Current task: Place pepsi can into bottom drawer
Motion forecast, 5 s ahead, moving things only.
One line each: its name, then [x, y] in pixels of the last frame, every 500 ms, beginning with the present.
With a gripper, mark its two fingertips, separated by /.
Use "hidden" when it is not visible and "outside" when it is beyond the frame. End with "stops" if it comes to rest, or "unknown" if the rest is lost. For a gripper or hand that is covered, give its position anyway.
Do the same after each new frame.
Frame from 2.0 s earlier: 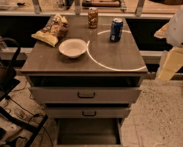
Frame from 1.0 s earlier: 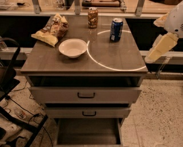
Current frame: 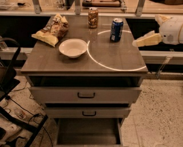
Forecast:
blue pepsi can: [117, 30] [117, 30] [117, 30] [117, 30] [117, 30] [117, 30] [116, 30] [115, 30] [121, 27] [132, 22] [149, 33]
robot gripper: [134, 44]/[156, 17] [131, 39]/[155, 13] [124, 37]/[147, 16] [119, 35]/[140, 18] [115, 34]/[134, 20] [111, 32]/[127, 21] [110, 28]/[120, 22] [109, 28]/[118, 22] [115, 25]/[125, 18] [126, 20]/[136, 13] [143, 31]/[154, 24]

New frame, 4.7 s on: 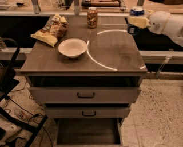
blue pepsi can: [136, 21] [156, 38] [177, 56] [182, 76] [181, 84] [173, 98] [157, 119] [143, 129] [141, 128] [116, 132] [91, 138]
robot gripper: [129, 19]/[140, 11] [151, 37]/[161, 30] [172, 55]/[182, 48] outside outside [168, 102]/[173, 87] [150, 128]/[153, 111] [138, 138]/[140, 120] [135, 137]/[137, 119] [112, 141]/[112, 124] [87, 145]/[87, 131]

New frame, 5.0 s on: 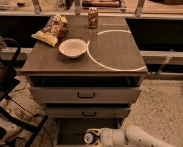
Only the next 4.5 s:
blue pepsi can: [91, 138] [85, 138] [80, 138] [77, 136] [77, 131] [80, 127] [80, 125] [78, 127] [78, 130] [78, 132]
robot gripper: [87, 145]/[87, 131] [82, 145]/[82, 131] [77, 145]/[77, 132] [73, 143]/[74, 130] [74, 138]/[75, 126] [77, 133]/[77, 122] [76, 131]/[78, 121] [75, 134]/[76, 123] [74, 137]/[75, 126] [75, 138]/[75, 127]

